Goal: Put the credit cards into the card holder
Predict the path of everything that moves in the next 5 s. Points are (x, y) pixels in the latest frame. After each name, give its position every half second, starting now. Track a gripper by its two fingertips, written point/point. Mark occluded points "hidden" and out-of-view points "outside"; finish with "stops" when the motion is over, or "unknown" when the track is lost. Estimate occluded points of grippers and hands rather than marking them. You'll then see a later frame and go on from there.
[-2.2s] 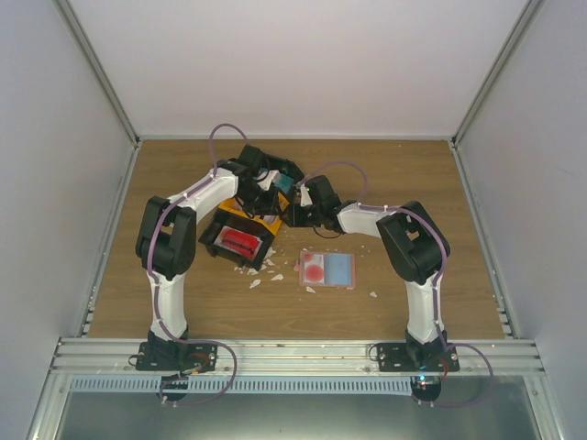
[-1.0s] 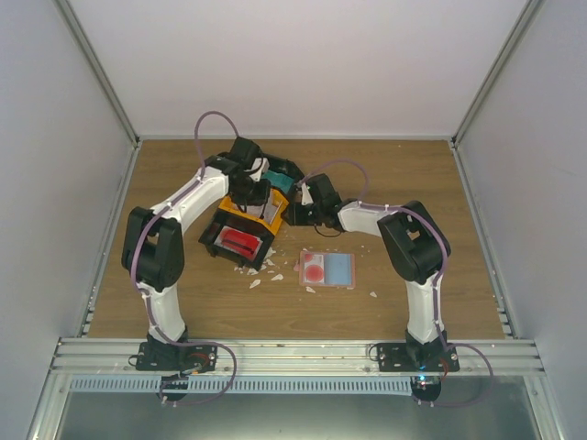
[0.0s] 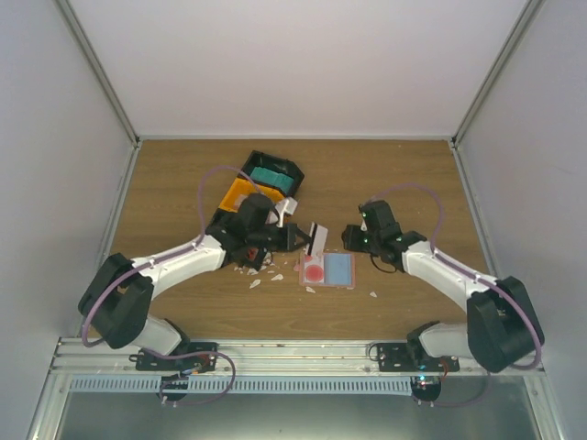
white credit card with black stripe: (317, 239) (317, 259) (317, 263) (318, 264) (318, 266) (319, 267) (323, 267) (327, 266) (331, 267) (335, 267) (338, 268)
robot's left gripper: (308, 239)/(309, 239) (310, 260)/(311, 260) (310, 267)/(310, 267) (312, 264)/(312, 263) (313, 266)/(313, 266) (312, 266)/(313, 266) (315, 269)/(315, 269) (318, 267)/(319, 267) (325, 268)/(325, 268) (327, 270)/(327, 270) (331, 271)/(332, 271)
robot's right gripper: (343, 235)/(360, 237) (343, 261)/(360, 261) (344, 270)/(359, 269) (344, 270)/(358, 270) (345, 269)/(357, 269) (345, 268)/(356, 269) (344, 268)/(356, 268) (344, 267)/(354, 267) (343, 266)/(354, 267) (344, 269)/(357, 270) (342, 273)/(356, 273)

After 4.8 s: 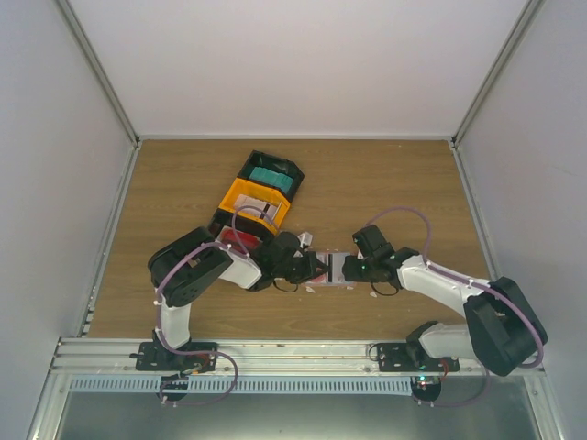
robot's left gripper: (328, 270)/(328, 270) (332, 272)/(333, 271) (326, 277)/(333, 275) (336, 268)/(337, 268) (333, 272)/(333, 272) (331, 271)/(331, 271) (330, 271)/(331, 271) (330, 271)/(331, 271) (330, 271)/(331, 271) (327, 270)/(328, 270) (316, 259)/(317, 259)
robot's right gripper: (343, 270)/(358, 270) (342, 273)/(357, 273) (347, 267)/(364, 268) (349, 264)/(362, 265) (346, 265)/(360, 266) (345, 266)/(356, 267) (342, 270)/(352, 271) (342, 269)/(348, 270) (337, 268)/(345, 268) (330, 266)/(338, 266) (320, 264)/(332, 263)

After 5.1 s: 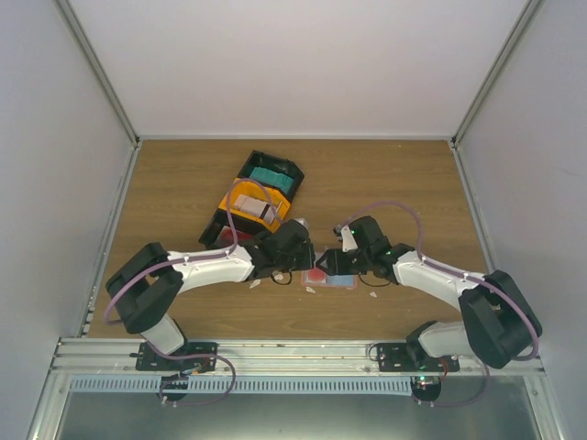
white credit card with black stripe: (266, 212) hidden (266, 212) (266, 212) (266, 212) (266, 212) (267, 212) (270, 209) (266, 202) (280, 196) (297, 199)
robot's left gripper: (312, 256)/(314, 256) (290, 235)/(303, 235) (262, 199)/(282, 196) (270, 207)/(284, 207) (276, 213)/(287, 213) (277, 213)/(283, 213) (278, 212)/(283, 212) (277, 210)/(278, 210) (268, 198)/(269, 198) (286, 192)/(286, 192) (296, 196)/(296, 196)
robot's right gripper: (317, 264)/(329, 264) (313, 263)/(325, 262) (313, 219)/(325, 219) (311, 225)/(324, 224) (307, 223)/(320, 223) (307, 222)/(320, 222) (307, 222)/(320, 222) (307, 222)/(320, 222) (307, 218)/(320, 218) (308, 204)/(325, 200) (307, 204)/(310, 203)

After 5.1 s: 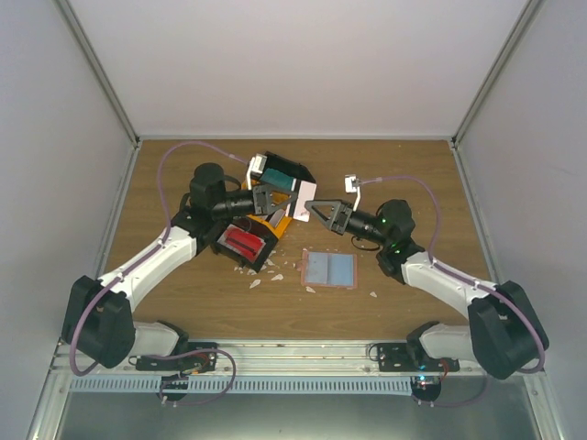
white credit card with black stripe: (302, 200) (313, 209) (348, 236) (344, 262) (337, 265) (334, 267) (333, 268) (330, 269) (324, 269) (319, 268) (316, 268)
robot's left gripper: (296, 197)/(297, 197) (285, 209)/(298, 205) (310, 245)/(323, 247) (321, 270)/(332, 272) (309, 266)/(321, 268) (302, 266)/(314, 267) (301, 267)/(309, 267) stops
robot's right gripper: (306, 204)/(308, 203) (315, 209)/(316, 209) (356, 240)/(357, 240) (346, 264)/(347, 265) (341, 265)/(341, 266) (338, 267)/(338, 268) (338, 268)/(338, 269) (335, 270)/(335, 270) (330, 271)/(330, 271) (322, 269)/(323, 269) (318, 268)/(319, 269)

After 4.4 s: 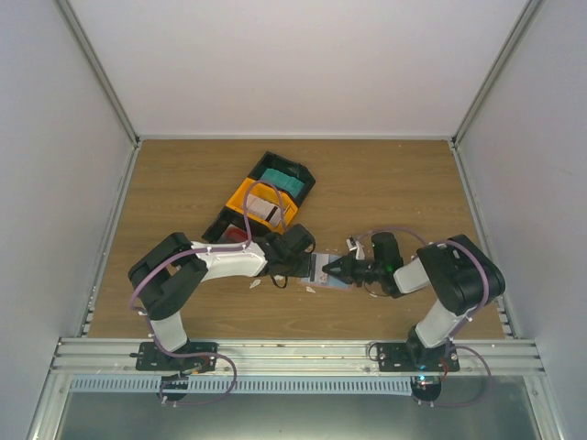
robot's left gripper: (301, 267)/(307, 268) (302, 267)/(307, 268) (303, 268)/(307, 268) (303, 268)/(307, 269) (301, 270)/(310, 271) (290, 256)/(309, 258) (289, 264)/(297, 266) (297, 257)/(298, 257) (314, 256)/(314, 256) (333, 263)/(337, 264) (342, 273)/(347, 275)
robot's right gripper: (323, 269)/(324, 269) (318, 268)/(319, 269) (320, 263)/(327, 267) (325, 266)/(326, 267) (326, 263)/(327, 264) (344, 252)/(353, 255) (352, 254)/(362, 256) (362, 268)/(371, 271) (350, 270)/(354, 271) (341, 269)/(345, 270) (359, 260)/(367, 263)

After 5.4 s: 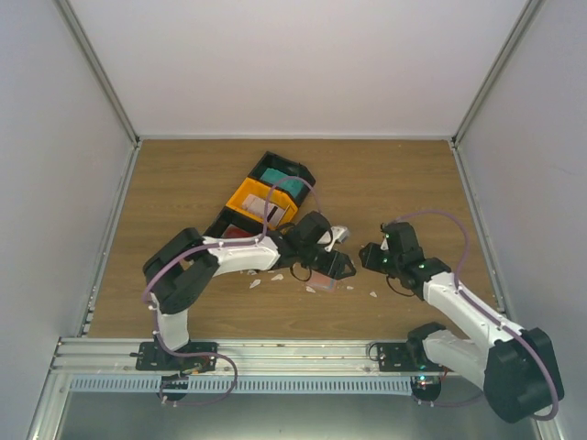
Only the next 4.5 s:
pink card holder: (324, 271) (325, 271) (325, 271) (325, 271) (328, 270) (331, 250) (342, 204) (348, 177) (348, 176) (353, 165)
robot's left gripper: (341, 267)/(355, 273) (314, 255)/(326, 257) (301, 266)/(314, 267) (314, 271)/(325, 271) (320, 275)/(325, 274) (321, 263)/(324, 264) (333, 205)/(336, 208) (337, 180)/(339, 184) (339, 179)/(340, 182) (309, 155)/(339, 186)
robot's right gripper: (361, 252)/(370, 255) (336, 252)/(345, 252) (331, 267)/(338, 267) (330, 265)/(338, 265) (333, 266)/(339, 266) (343, 245)/(352, 246) (355, 194)/(372, 200) (362, 175)/(372, 189) (356, 179)/(358, 184) (362, 171)/(363, 173)

